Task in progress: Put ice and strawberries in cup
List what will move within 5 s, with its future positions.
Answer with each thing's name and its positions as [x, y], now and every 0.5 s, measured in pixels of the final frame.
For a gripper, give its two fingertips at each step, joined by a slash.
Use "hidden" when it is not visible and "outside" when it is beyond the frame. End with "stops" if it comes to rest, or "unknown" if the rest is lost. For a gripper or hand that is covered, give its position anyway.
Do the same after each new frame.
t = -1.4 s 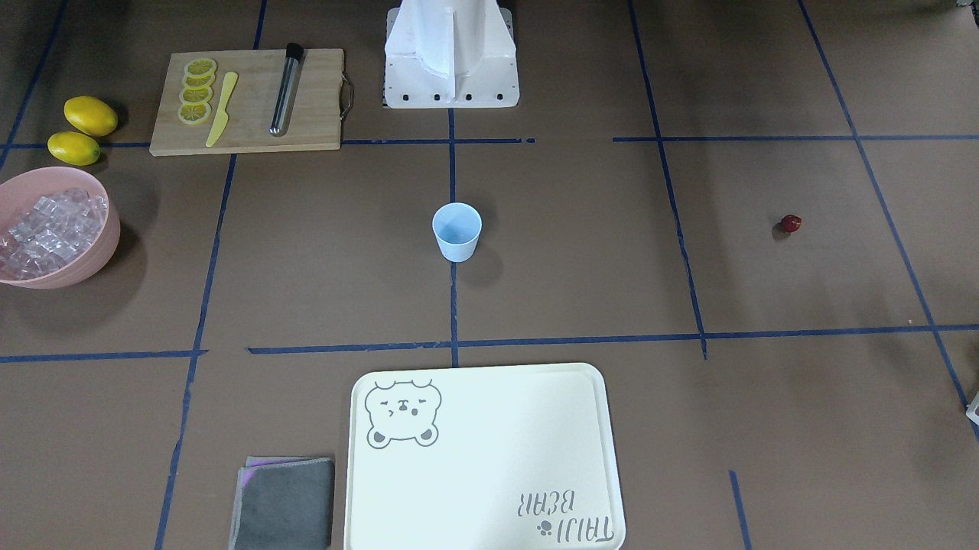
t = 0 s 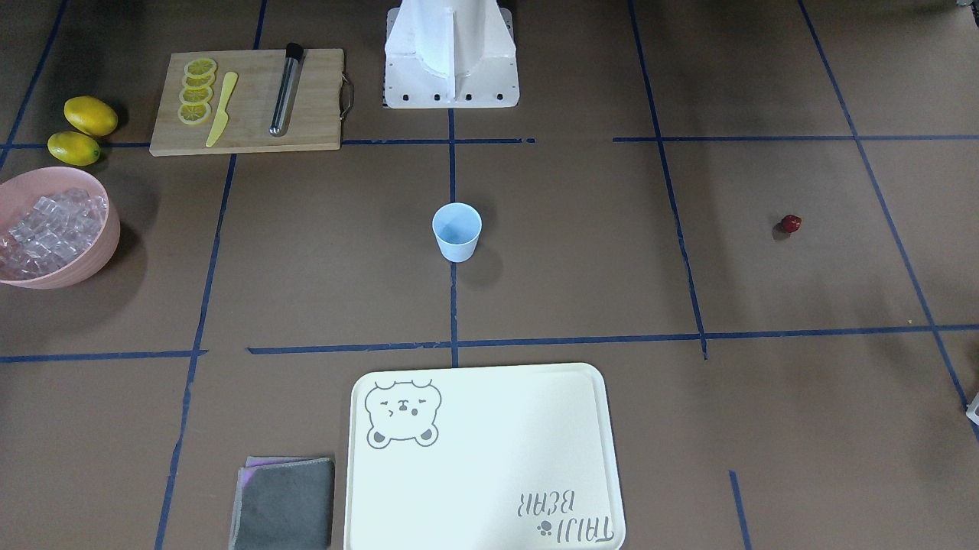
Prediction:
clear ice cube: [47, 241] [47, 241] [47, 241] [47, 241] [47, 241] [47, 241] [105, 244] [163, 247] [221, 250] [310, 234] [402, 216]
left gripper: outside outside outside [13, 255]/[70, 226] [25, 251]/[64, 231] [37, 248]/[58, 237] [95, 250]/[115, 241] [153, 252]/[172, 245] [211, 255]/[229, 249] [300, 238]/[319, 235] [392, 221]/[410, 219]

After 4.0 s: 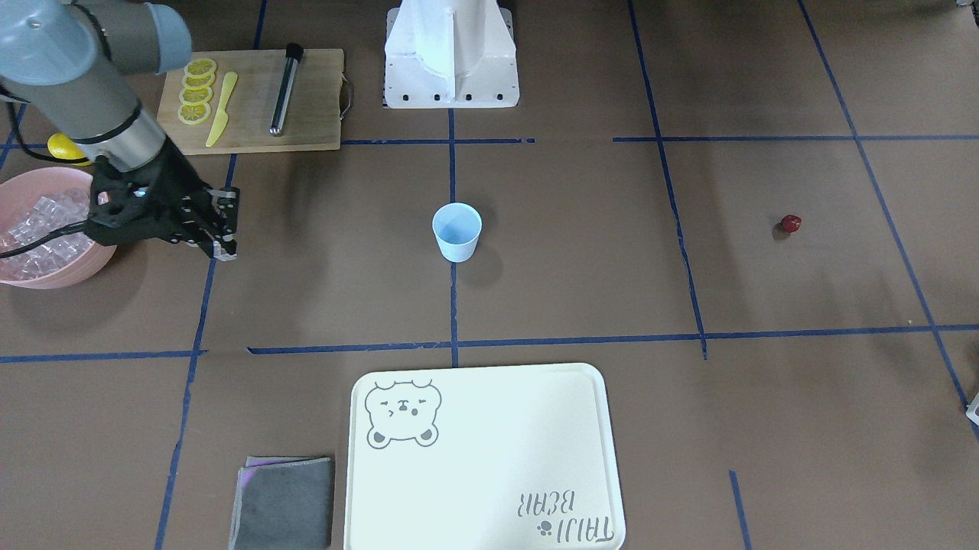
clear ice cube: [225, 251] [316, 233] [407, 215] [453, 211] [454, 221] [454, 231] stops
left gripper: [214, 255]/[233, 249] [306, 237]/[324, 234] [398, 220]/[416, 218] [438, 213]/[464, 212] [428, 216]/[469, 213] [417, 220]/[474, 215] [370, 222]/[439, 211] [262, 218]/[332, 200] [124, 206]/[184, 186] [0, 198]/[49, 174] [0, 219]/[38, 192]

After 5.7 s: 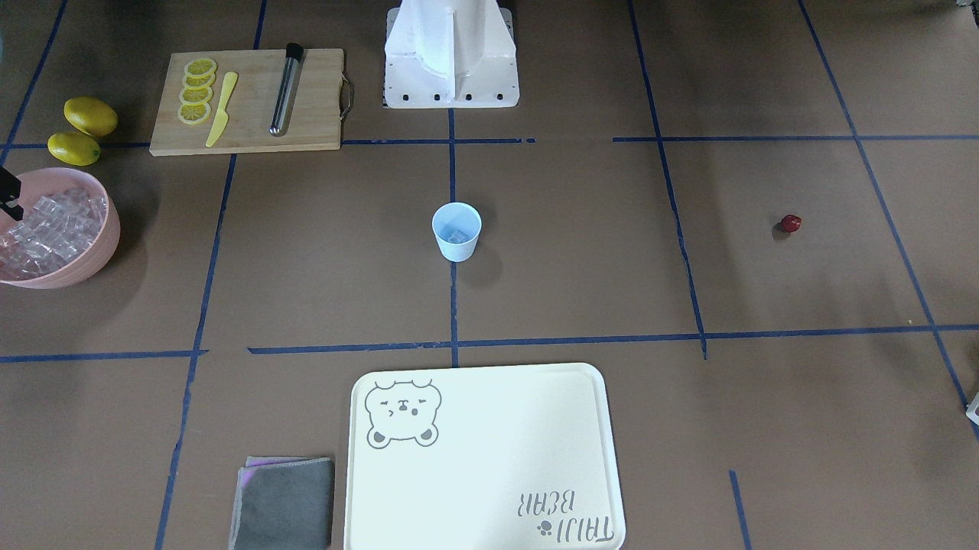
clear ice cube: [26, 237] [26, 237] [26, 237] [26, 237] [26, 237] [26, 237] [26, 237] [36, 241] [53, 249] [69, 257] [201, 238]
left gripper: [0, 247]/[21, 217] [0, 250]/[41, 225] [0, 252]/[52, 231] [0, 250]/[49, 231] [0, 249]/[54, 232] [3, 247]/[50, 233] [10, 243]/[42, 235] [22, 246]/[49, 240] [39, 255]/[67, 249] [55, 263]/[84, 257] [188, 244]/[216, 239]

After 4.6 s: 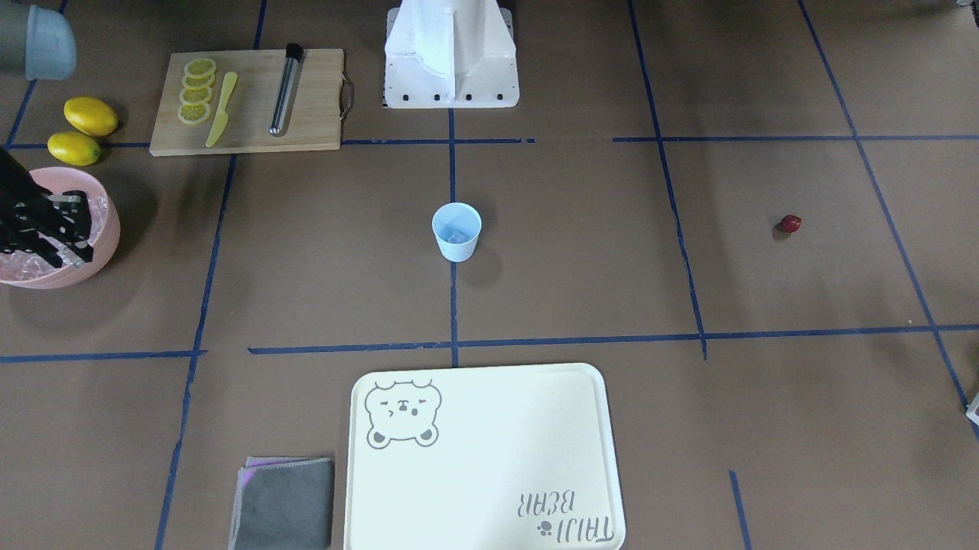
clear ice cube: [72, 258] [229, 233] [386, 209] [433, 214] [449, 228] [460, 238] stops
left gripper: [58, 264]/[87, 258] [215, 240]/[243, 236] [372, 215]/[399, 213] [406, 208]/[445, 206] [405, 206]/[459, 203] [368, 211]/[436, 205] [240, 230]/[315, 213] [138, 219]/[207, 200] [35, 207]/[99, 186] [0, 208]/[63, 186] [1, 215]/[65, 193]

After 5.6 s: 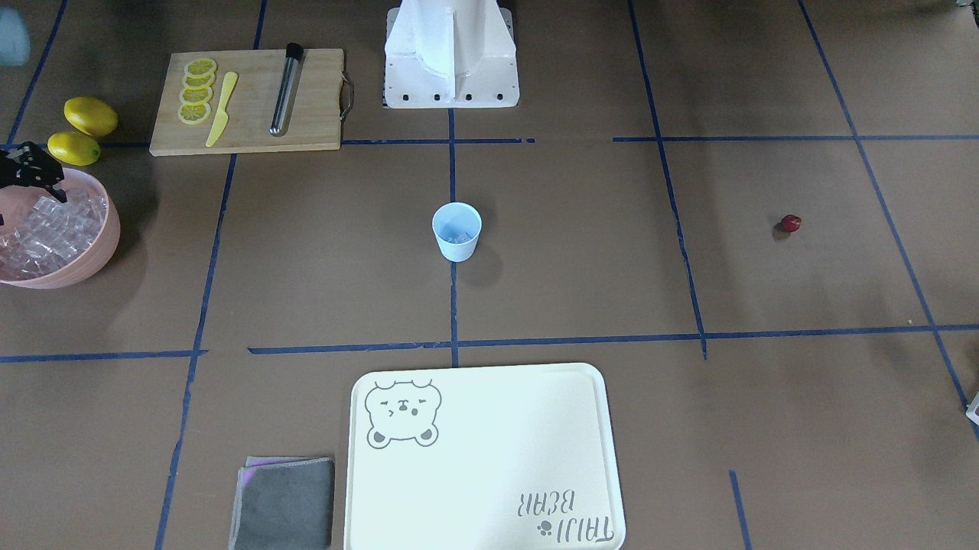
clear ice cube: [47, 206] [47, 206] [47, 206] [47, 206] [45, 202] [52, 196] [90, 205] [162, 208] [301, 199] [395, 195] [464, 194]
left gripper: [2, 223]/[66, 200] [10, 219]/[66, 200] [19, 215]/[66, 199] [29, 212]/[64, 199] [35, 205]/[56, 197] [41, 199]/[62, 192] [80, 208]/[100, 199] [151, 211]/[171, 202] [291, 200]/[312, 195] [384, 197]/[405, 194] [454, 197]/[475, 197]

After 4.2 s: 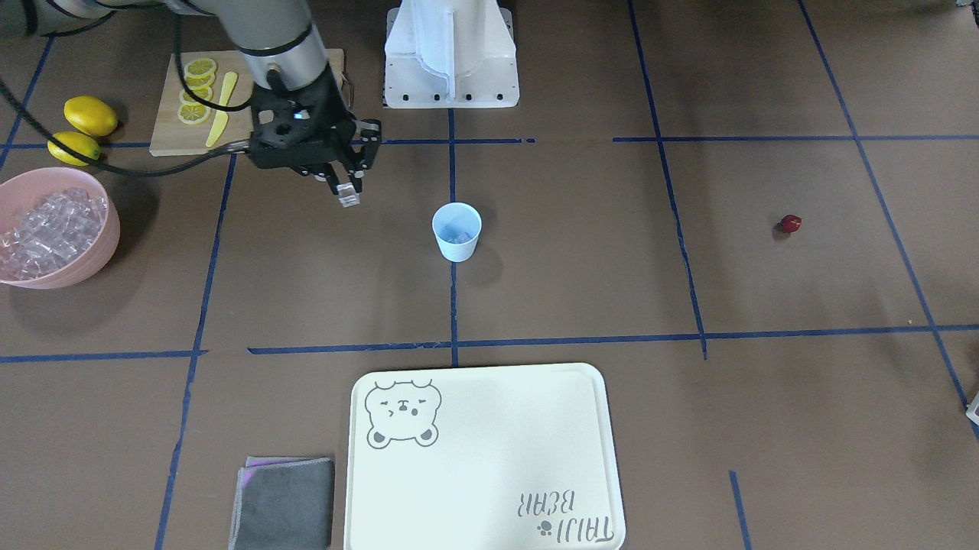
clear ice cube: [349, 196] [418, 195] [463, 203] [456, 229] stops
left gripper: [338, 197]/[359, 192] [408, 197]/[429, 195] [451, 197]/[475, 197] [443, 196]/[473, 196] [347, 218]/[398, 211] [246, 242]/[318, 228] [190, 255]/[274, 237] outside outside outside outside

